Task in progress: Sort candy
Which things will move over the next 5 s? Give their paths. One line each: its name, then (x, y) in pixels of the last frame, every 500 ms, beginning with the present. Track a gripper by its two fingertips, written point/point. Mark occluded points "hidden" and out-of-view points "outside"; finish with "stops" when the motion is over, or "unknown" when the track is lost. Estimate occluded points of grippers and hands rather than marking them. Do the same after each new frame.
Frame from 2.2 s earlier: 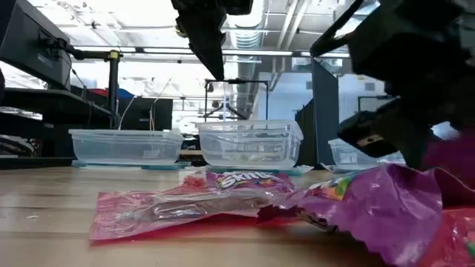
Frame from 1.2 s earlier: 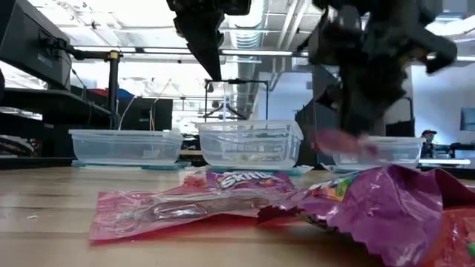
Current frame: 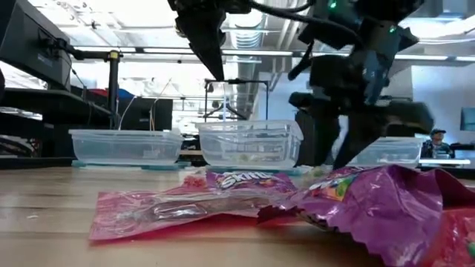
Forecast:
small yellow-green candy: (318, 174) (302, 131) (272, 110) (258, 157) stops
left gripper: (219, 80)/(223, 80) (221, 80)/(225, 79) (216, 81)/(221, 80) (207, 85)/(211, 84) (213, 83)/(217, 83) (214, 83)/(218, 82) (216, 83)/(220, 82) (217, 82)/(221, 81) (217, 82)/(221, 81) (217, 82)/(221, 81) (189, 96)/(195, 96)
right gripper: (316, 168)/(335, 171) (299, 127)/(309, 129) (271, 99)/(275, 102) (289, 93)/(295, 97) outside outside outside outside outside outside outside

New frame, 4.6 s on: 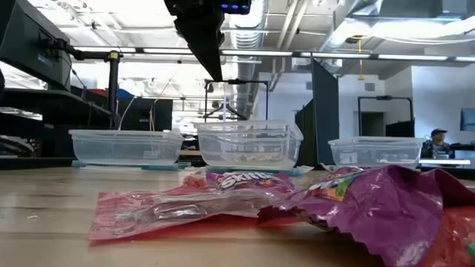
small orange candy: hidden hidden hidden hidden hidden hidden (297, 118) (286, 126) (269, 139) (251, 153) (243, 158)
left gripper: (217, 82)/(221, 81) (182, 99)/(189, 99) (181, 101)/(189, 101) (182, 100)/(190, 101) (183, 100)/(190, 101) (183, 99)/(190, 100) (185, 83)/(191, 82) (186, 67)/(191, 65) (185, 54)/(190, 52) (184, 41)/(190, 39) (185, 36)/(190, 34)
right gripper: outside outside outside outside outside outside (287, 108)/(292, 111) (278, 115)/(283, 118) (262, 126)/(268, 129) (246, 137)/(252, 141) (241, 155)/(247, 159)

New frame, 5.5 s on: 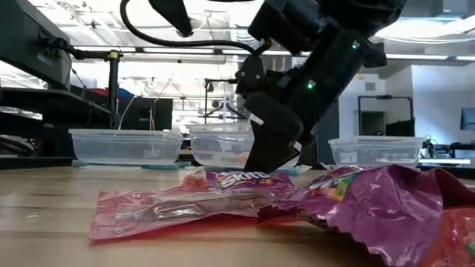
Smarties candy roll: hidden (257, 83) (249, 156) (250, 158) (251, 159) hidden hidden (251, 159) stops
Smarties candy roll: hidden hidden hidden hidden hidden hidden hidden (249, 73) (245, 157) stops
Smarties candy roll: (194, 180) (194, 180) (194, 180) (194, 180) (194, 180) (192, 181) (186, 181) (177, 180) stops
right gripper: (243, 177)/(249, 179) (248, 83)/(252, 86) (246, 92)/(253, 97) (234, 117)/(245, 124) (228, 149)/(239, 156) (231, 177)/(237, 180) (237, 148)/(242, 151) (249, 74)/(252, 77) (238, 87)/(247, 97) (202, 115)/(213, 126) (186, 143)/(195, 153)

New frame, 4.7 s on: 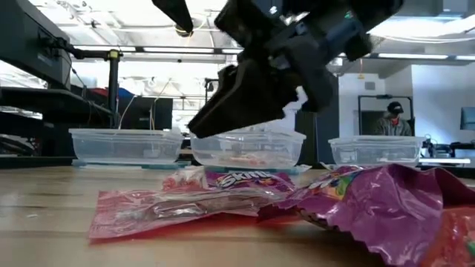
Smarties candy roll: (194, 179) (194, 180) (194, 180) (217, 146) (242, 144) (246, 158) stops
Smarties candy roll: (177, 180) (175, 180) (162, 182) (153, 181) (151, 179) (151, 179) (151, 179) (152, 179) (177, 174) (217, 165) (249, 157)
left gripper: (187, 33)/(192, 30) (187, 33)/(192, 30) (187, 33)/(192, 30) (187, 33)/(192, 31) (187, 33)/(192, 31) (187, 32)/(192, 29) (184, 26)/(190, 24) stops
right gripper: (188, 126)/(199, 137) (186, 153)/(193, 163) (190, 172)/(197, 179) (216, 144)/(221, 148) (247, 105)/(251, 108) (227, 77)/(229, 83) (174, 124)/(178, 131) (155, 174)/(160, 180) (186, 162)/(190, 166) (234, 129)/(238, 133) (282, 106)/(287, 110)

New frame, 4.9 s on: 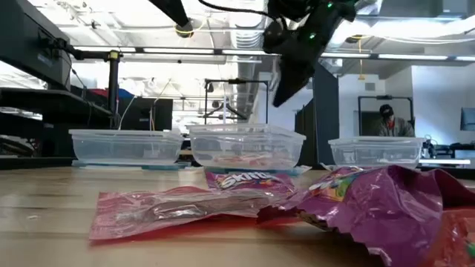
magenta candy packet: (355, 175) (355, 175) (358, 175) (377, 172) (375, 127) (375, 100) (368, 105) (370, 105) (375, 110) (372, 112) (366, 111)
right gripper: (272, 103)/(277, 107) (319, 120)/(326, 122) (358, 140)/(368, 141) (371, 174)/(381, 176) (371, 133)/(376, 134) (370, 102)/(374, 102) (361, 105)/(365, 106) (364, 106)/(367, 107) (367, 112)/(377, 110) (364, 113)/(376, 111) (359, 112)/(372, 111)

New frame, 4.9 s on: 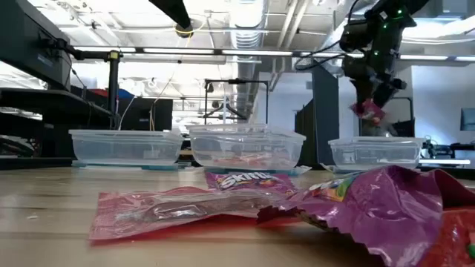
magenta candy packet: (368, 112) (359, 108) (355, 123) (364, 160) stops
purple Skittles packet: (249, 182) (249, 182) (249, 182) (249, 182) (249, 182) (249, 182) (245, 182) (285, 132) (316, 106) (324, 100) (340, 91)
red and clear licorice packet: (191, 212) (191, 212) (191, 212) (191, 212) (191, 212) (191, 212) (193, 212) (254, 154) (329, 129) (324, 148) (327, 172)
left gripper: (184, 29)/(189, 26) (184, 28)/(189, 25) (199, 29)/(204, 26) (228, 34)/(236, 28) (220, 45)/(226, 40) (215, 48)/(220, 45) stops
right gripper: (360, 113)/(373, 111) (352, 108)/(367, 110) (351, 106)/(363, 110) (362, 105)/(367, 109) (323, 67)/(329, 69) (258, 127)/(285, 126) (250, 169)/(269, 176) (288, 127)/(298, 133) (318, 100)/(324, 103) (327, 96)/(333, 98) (342, 88)/(347, 90)

